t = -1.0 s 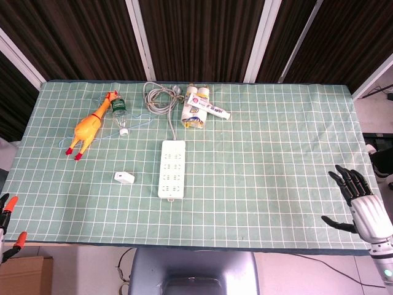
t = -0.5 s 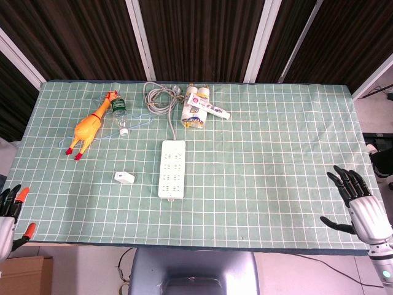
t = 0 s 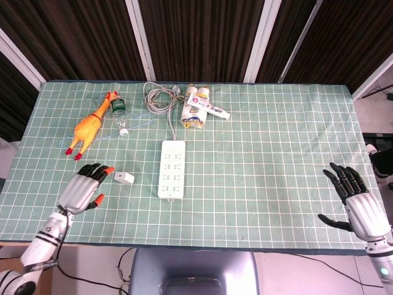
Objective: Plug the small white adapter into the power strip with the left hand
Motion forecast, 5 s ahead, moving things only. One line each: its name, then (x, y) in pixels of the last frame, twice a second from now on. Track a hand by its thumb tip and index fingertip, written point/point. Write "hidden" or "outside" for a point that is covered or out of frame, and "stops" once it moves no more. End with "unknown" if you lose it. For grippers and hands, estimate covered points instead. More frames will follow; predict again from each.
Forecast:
small white adapter: (124, 178) (124, 178) (125, 178) (127, 176) (135, 171) (149, 162) hidden hidden hidden hidden hidden
left robot hand: (103, 195)/(113, 169) (125, 184)/(134, 162) (122, 183)/(127, 169) (126, 180)/(128, 169) (134, 175)/(136, 163) (151, 167)/(154, 155) (164, 167)/(167, 156) (167, 165)/(170, 155) stops
right robot hand: (319, 215)/(324, 171) (322, 216)/(328, 172) (323, 217)/(329, 173) (324, 217)/(330, 173) (325, 217)/(331, 173) (325, 216)/(331, 172) (326, 217)/(333, 173) (329, 218)/(337, 174) (329, 218)/(338, 174) (331, 219)/(339, 174) (333, 219)/(342, 175)

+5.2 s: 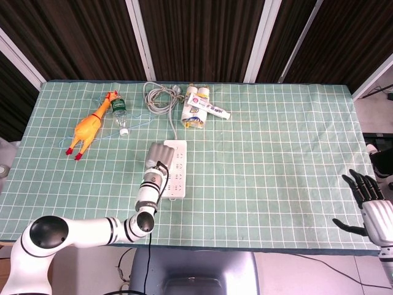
left robot hand: (168, 165)/(171, 155) (172, 166)/(175, 156) (174, 164)/(178, 145) (177, 163)/(184, 133) (189, 143)/(188, 138) (190, 142)/(188, 138) (189, 143)/(187, 140) (189, 145)/(188, 142) (190, 143)/(188, 140) (170, 149)/(167, 142) (114, 178)/(109, 160)

